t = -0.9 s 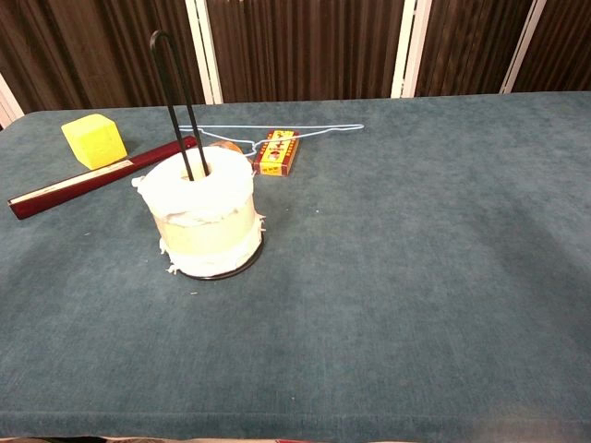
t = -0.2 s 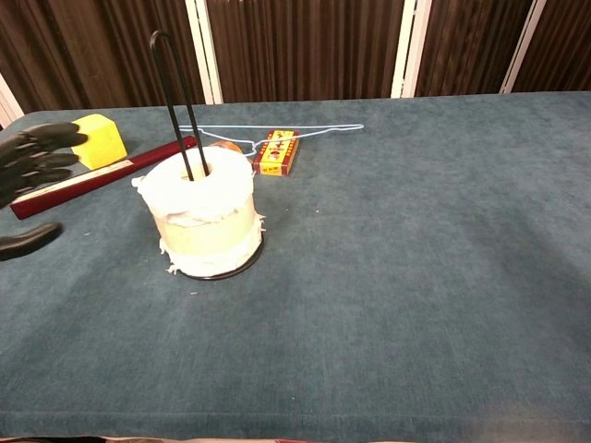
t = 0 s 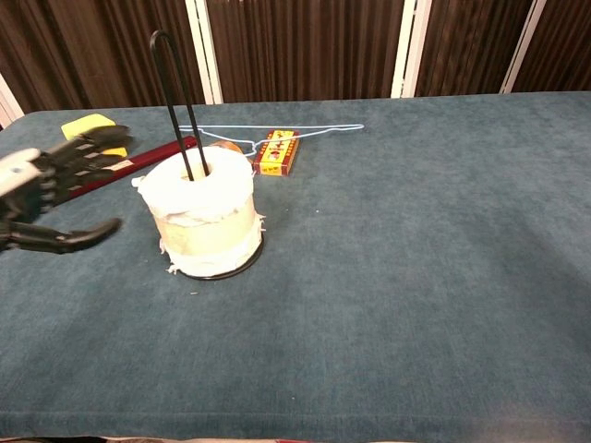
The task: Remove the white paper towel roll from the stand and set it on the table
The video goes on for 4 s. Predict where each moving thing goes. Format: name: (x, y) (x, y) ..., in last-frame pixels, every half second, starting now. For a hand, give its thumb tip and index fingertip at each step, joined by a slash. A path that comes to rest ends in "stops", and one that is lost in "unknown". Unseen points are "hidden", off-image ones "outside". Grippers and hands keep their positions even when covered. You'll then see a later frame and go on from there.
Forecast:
white paper towel roll: (202, 212) (217, 206) (214, 198) (209, 148) (176, 40) (98, 45) (66, 110) (103, 215) (100, 219)
black wire towel stand: (200, 178) (213, 172) (211, 163) (218, 167) (233, 173) stops
left robot hand: (120, 222)/(127, 130) (201, 226)/(198, 150) (200, 202)/(195, 148) (185, 130)/(181, 100) (138, 7)/(125, 0) (52, 20)/(47, 0) (31, 102)/(21, 54) (84, 210)/(83, 162) (56, 196)/(41, 104)

